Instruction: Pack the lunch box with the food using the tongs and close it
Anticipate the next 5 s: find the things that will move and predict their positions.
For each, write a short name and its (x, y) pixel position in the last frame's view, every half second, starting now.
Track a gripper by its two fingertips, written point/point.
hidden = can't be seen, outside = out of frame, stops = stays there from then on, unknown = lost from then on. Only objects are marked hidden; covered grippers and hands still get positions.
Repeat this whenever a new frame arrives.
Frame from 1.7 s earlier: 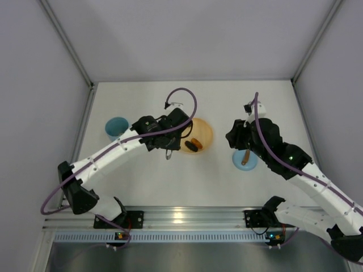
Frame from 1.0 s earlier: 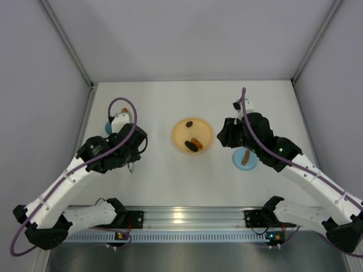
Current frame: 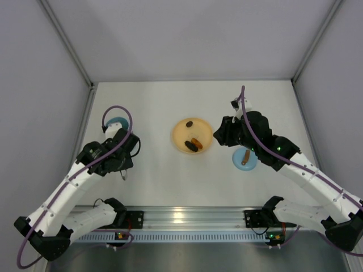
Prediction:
metal tongs: (121, 152) (121, 148) (126, 126) (163, 130) (187, 135) (189, 136) (186, 136) (182, 131) (154, 131) (129, 142) (122, 153)
robot's left gripper: (119, 164)/(126, 163) (116, 165)/(127, 163) (125, 140)/(135, 138) (169, 141)/(178, 142) (180, 148)/(189, 150) (179, 147)/(188, 149) (180, 147)/(186, 148) (181, 146)/(186, 147) (155, 137)/(161, 137) (128, 155)/(134, 154) (125, 165)/(130, 164)

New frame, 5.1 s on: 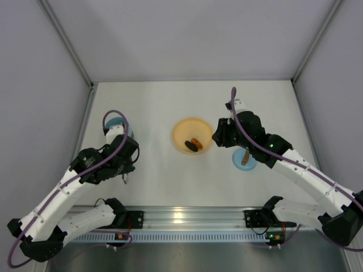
metal tongs: (121, 155) (120, 157) (121, 154) (129, 133) (167, 146) (180, 159) (184, 161) (185, 160) (184, 155) (184, 143) (183, 139)
robot's left gripper: (124, 165)/(130, 164) (121, 168)/(127, 167) (120, 167)/(130, 165) (129, 145)/(138, 144) (163, 160)/(171, 161) (175, 173)/(184, 175) (175, 172)/(185, 175) (176, 170)/(186, 172) (177, 166)/(185, 168) (178, 155)/(186, 157) (175, 151)/(183, 153)

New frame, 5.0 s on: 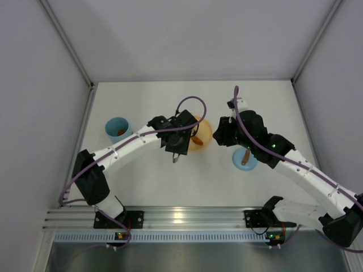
metal tongs: (183, 139) (187, 138) (189, 135) (190, 136) (193, 139) (193, 139) (168, 135) (137, 141) (122, 149) (120, 154) (121, 153)
dark oblong food piece: hidden hidden hidden hidden hidden hidden hidden (138, 111) (118, 120) (118, 125) (118, 126)
robot's left gripper: (175, 151)/(183, 153) (178, 149)/(185, 151) (179, 143)/(189, 147) (179, 147)/(189, 149) (185, 150)/(193, 152) (186, 150)/(191, 151) (172, 140)/(179, 141) (137, 153)/(144, 153) (122, 161)/(129, 159) (121, 166)/(128, 164) (121, 166)/(128, 164)

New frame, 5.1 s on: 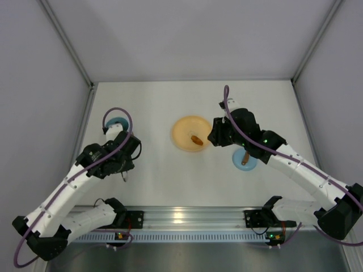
metal tongs: (121, 153) (120, 150) (120, 148) (126, 141) (161, 132) (180, 140) (190, 151) (192, 155) (192, 153) (192, 146) (192, 147)
dark oblong food piece: (118, 126) hidden hidden hidden hidden hidden (121, 134) stops
robot's left gripper: (121, 165)/(128, 164) (119, 161)/(125, 159) (116, 160)/(125, 159) (119, 151)/(127, 149) (154, 138)/(162, 139) (177, 158)/(185, 160) (184, 164)/(192, 166) (185, 167)/(194, 168) (185, 166)/(195, 167) (186, 156)/(194, 157) (185, 158)/(194, 160)
robot's right gripper: (208, 137)/(214, 136) (208, 137)/(214, 136) (208, 137)/(214, 136) (208, 137)/(214, 136) (211, 135)/(217, 134) (215, 134)/(221, 132) stops

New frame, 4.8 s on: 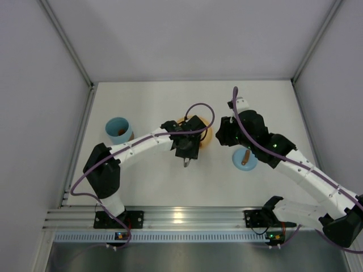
metal tongs: (191, 145) (193, 149) (192, 150) (189, 145) (175, 136) (143, 128) (123, 140) (118, 143) (116, 145) (117, 144) (118, 127)
robot's left gripper: (186, 157)/(194, 159) (185, 162)/(194, 163) (186, 162)/(192, 163) (184, 156)/(190, 157) (172, 148)/(178, 149) (143, 142)/(149, 141) (125, 154)/(131, 153) (119, 155)/(127, 154) (115, 158)/(122, 157) (116, 156)/(124, 155) (116, 151)/(125, 150)

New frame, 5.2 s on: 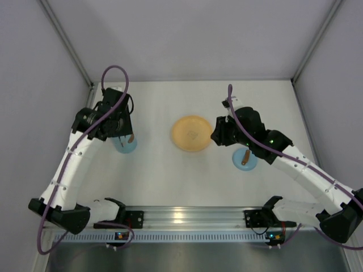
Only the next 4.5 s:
metal tongs: (119, 118) (149, 98) (151, 96) (152, 106) (155, 112) (156, 115) stops
robot's left gripper: (119, 132)/(128, 130) (146, 110)/(156, 110) (151, 112)/(159, 111) (151, 119)/(160, 118) (149, 125)/(163, 123) (150, 115)/(164, 114) (172, 111)/(188, 113) (229, 137)/(243, 144) (237, 149)/(250, 156) (241, 153)/(253, 160)
robot's right gripper: (212, 136)/(217, 134) (214, 126)/(221, 124) (212, 115)/(218, 113) (212, 112)/(219, 111) (211, 112)/(220, 110) (212, 111)/(221, 110) (232, 103)/(241, 103) (263, 107)/(273, 110) stops

